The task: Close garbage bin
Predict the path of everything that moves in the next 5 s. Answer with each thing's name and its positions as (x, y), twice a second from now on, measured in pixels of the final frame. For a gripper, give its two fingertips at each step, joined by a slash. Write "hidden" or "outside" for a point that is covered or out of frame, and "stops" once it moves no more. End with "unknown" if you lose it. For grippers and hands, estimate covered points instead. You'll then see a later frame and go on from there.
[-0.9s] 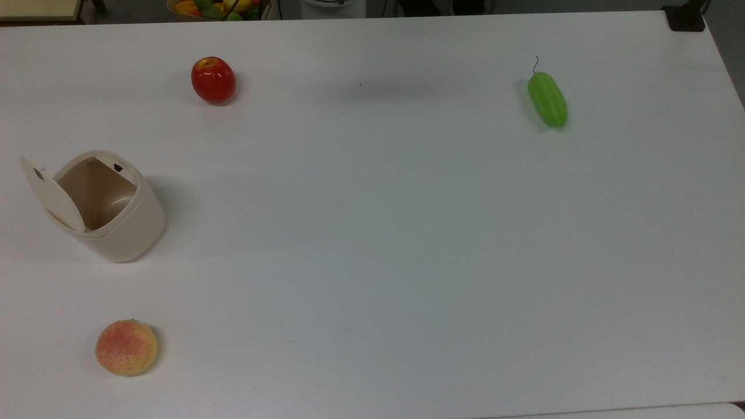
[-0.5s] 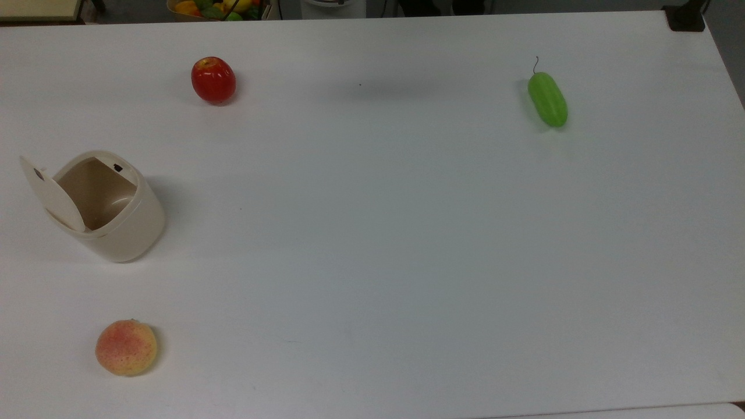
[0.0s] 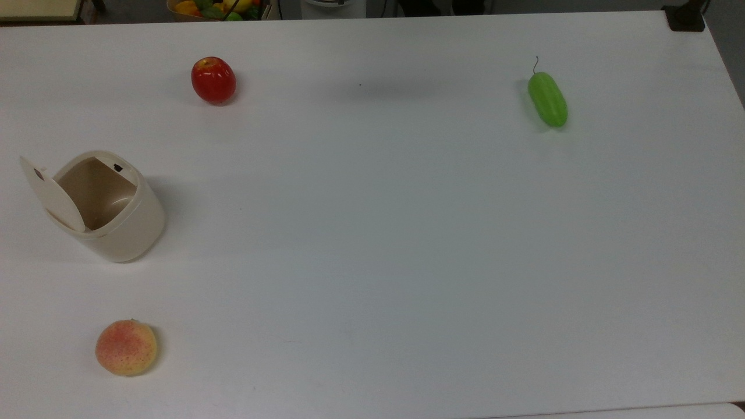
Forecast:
gripper: outside outside (277, 5)/(346, 7) (278, 9)/(346, 13) (304, 19)/(322, 20) (306, 21)/(307, 21) (218, 54)/(219, 55) (118, 93)/(118, 93) (41, 136)/(42, 137) (19, 166)/(20, 167) (28, 177)/(28, 177)

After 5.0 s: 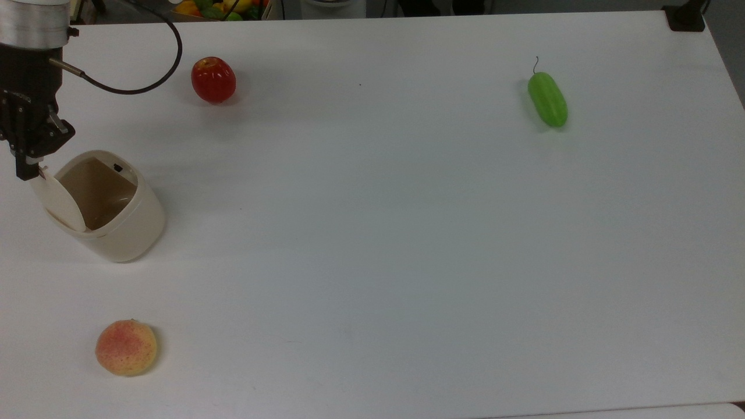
white garbage bin lid: (57, 194) (69, 192) (81, 191) (89, 192) stops
gripper: (28, 177)/(28, 177) (53, 171)/(53, 171) (82, 161)/(83, 161) (97, 165)/(97, 166) (103, 169)/(103, 169) (103, 170)/(104, 170) (103, 170)/(103, 170) (132, 158)/(132, 158) (233, 108)/(234, 108) (313, 24)/(313, 24) outside

